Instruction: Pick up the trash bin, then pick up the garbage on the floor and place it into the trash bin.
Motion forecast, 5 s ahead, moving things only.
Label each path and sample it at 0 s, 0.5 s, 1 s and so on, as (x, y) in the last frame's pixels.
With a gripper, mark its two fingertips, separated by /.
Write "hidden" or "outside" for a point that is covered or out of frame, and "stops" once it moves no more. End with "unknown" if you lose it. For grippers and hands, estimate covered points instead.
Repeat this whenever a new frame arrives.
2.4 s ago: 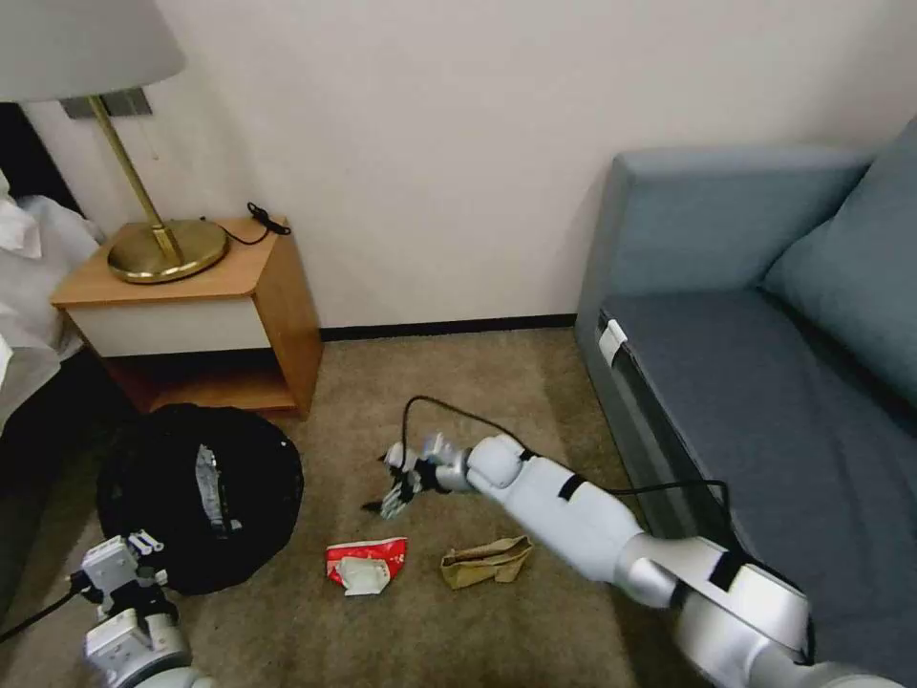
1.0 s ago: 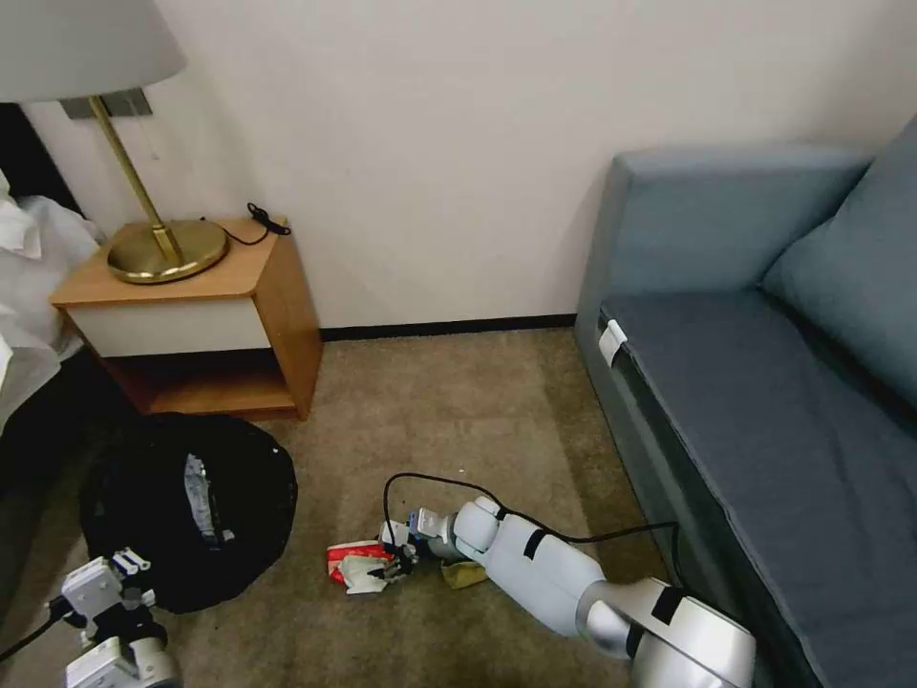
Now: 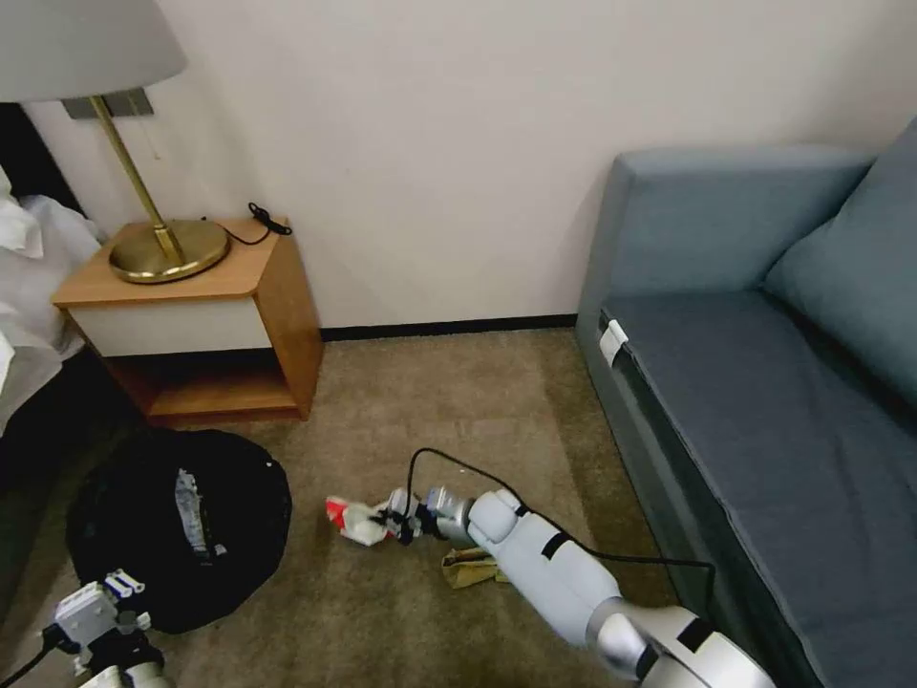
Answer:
red and white wrapper: (361, 522) (323, 420) (181, 450) (177, 512) (199, 507) (203, 527) (203, 540) (195, 549) (185, 551) (186, 555) (187, 558)
clear plastic bottle: (191, 513) (188, 513) (195, 513) (189, 496) (190, 493) (191, 489) (184, 499) (177, 508) (168, 509) stops
robot's right gripper: (371, 517)/(371, 518) (346, 405)/(346, 406) (192, 465)/(191, 465) (194, 510)/(194, 510) (216, 492)/(204, 509) (247, 458)/(211, 508) (299, 435)/(257, 488) (399, 459)/(370, 510) (445, 514)/(431, 571) (474, 535)/(466, 591) (489, 539)/(484, 575)

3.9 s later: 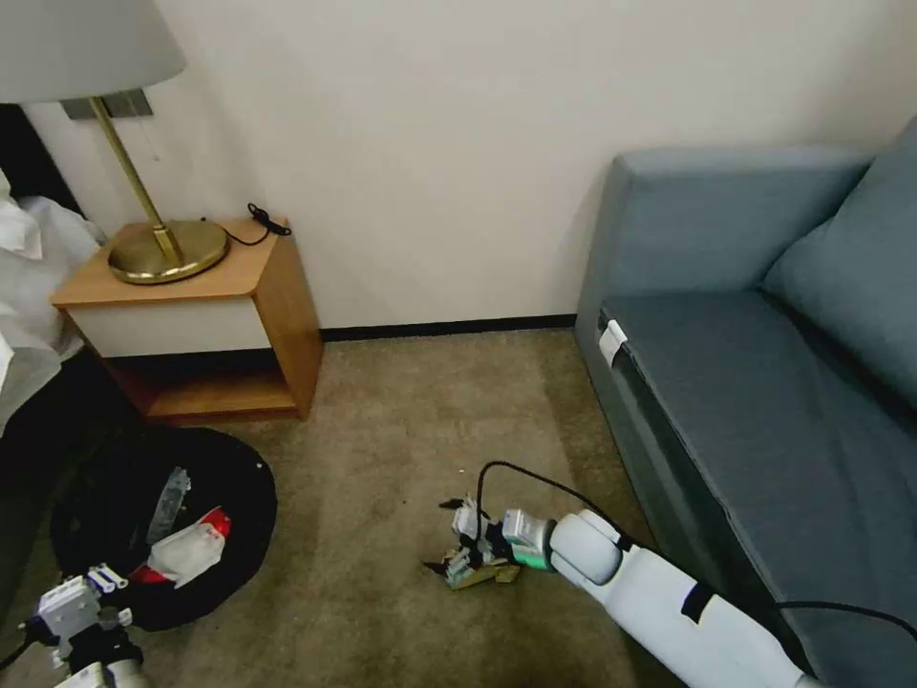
trash bin with black liner: (165, 527) (166, 531) (167, 535) (168, 538) (170, 540) (176, 547) (183, 546) (186, 540) stops
red and white wrapper: (185, 550) (186, 554) (187, 558) (188, 561) (189, 562) (195, 569) (201, 567) stops
crumpled brown paper bag: (486, 562) (485, 562) (484, 563) (482, 562) (479, 558) (432, 511) (296, 464) (224, 492) (185, 527) (191, 525) (198, 524)
clear plastic bottle: (168, 509) (169, 512) (170, 515) (171, 518) (172, 520) (179, 526) (184, 524) (187, 518) stops
robot's left gripper: (76, 543)/(79, 541) (79, 553)/(82, 552) (81, 556)/(84, 554) (80, 554)/(83, 553) (82, 557)/(85, 556) (91, 566)/(93, 565) (99, 563)/(102, 562) (106, 555)/(109, 553) stops
robot's right gripper: (440, 503)/(424, 559) (470, 531)/(461, 588) (489, 534)/(482, 576) (487, 555)/(485, 566) (484, 559)/(484, 560) (443, 509)/(443, 510) (315, 449)/(315, 449) (210, 540)/(210, 540) (205, 520)/(205, 520) (216, 507)/(198, 532) (253, 480)/(211, 538)

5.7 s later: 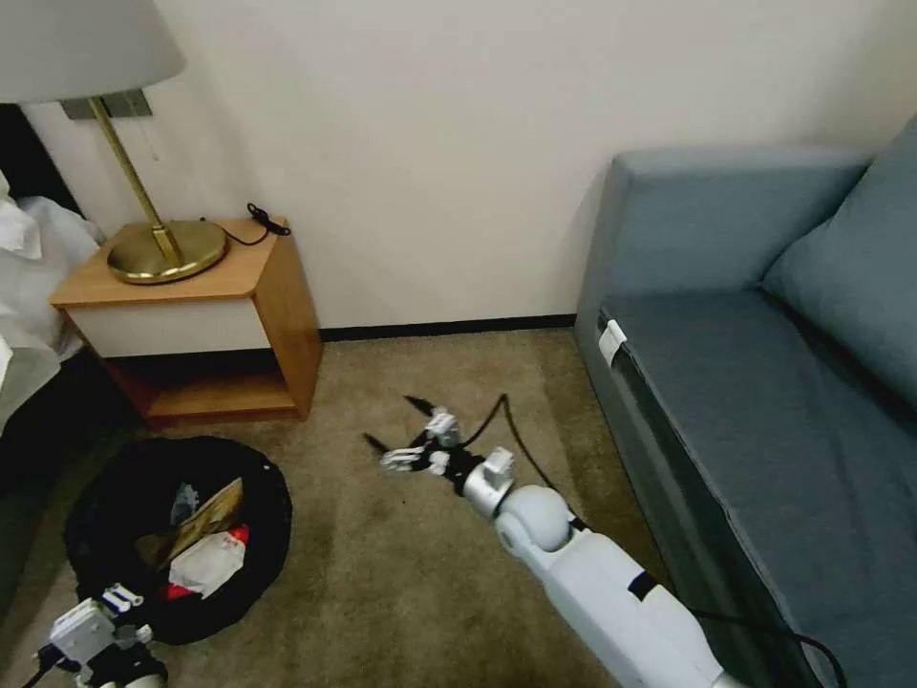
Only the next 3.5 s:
trash bin with black liner: (179, 540) (178, 545) (205, 559) stops
red and white wrapper: (206, 562) (231, 555) (250, 567) hidden hidden hidden hidden hidden
crumpled brown paper bag: (193, 526) (209, 530) (238, 548) (244, 544) stops
clear plastic bottle: (182, 519) (196, 533) (225, 545) stops
robot's left gripper: (91, 567)/(93, 565) (109, 603)/(111, 600) (142, 618)/(143, 615) (134, 628)/(156, 590) (42, 553)/(127, 499) (104, 469)/(198, 446) (168, 451)/(251, 434) (170, 453)/(253, 435)
robot's right gripper: (407, 399)/(366, 435) (464, 403)/(423, 432) (463, 416)/(426, 443) (465, 423)/(427, 452) (479, 405)/(436, 431) (523, 392)/(471, 404) (539, 407)/(484, 413) (539, 408)/(485, 413)

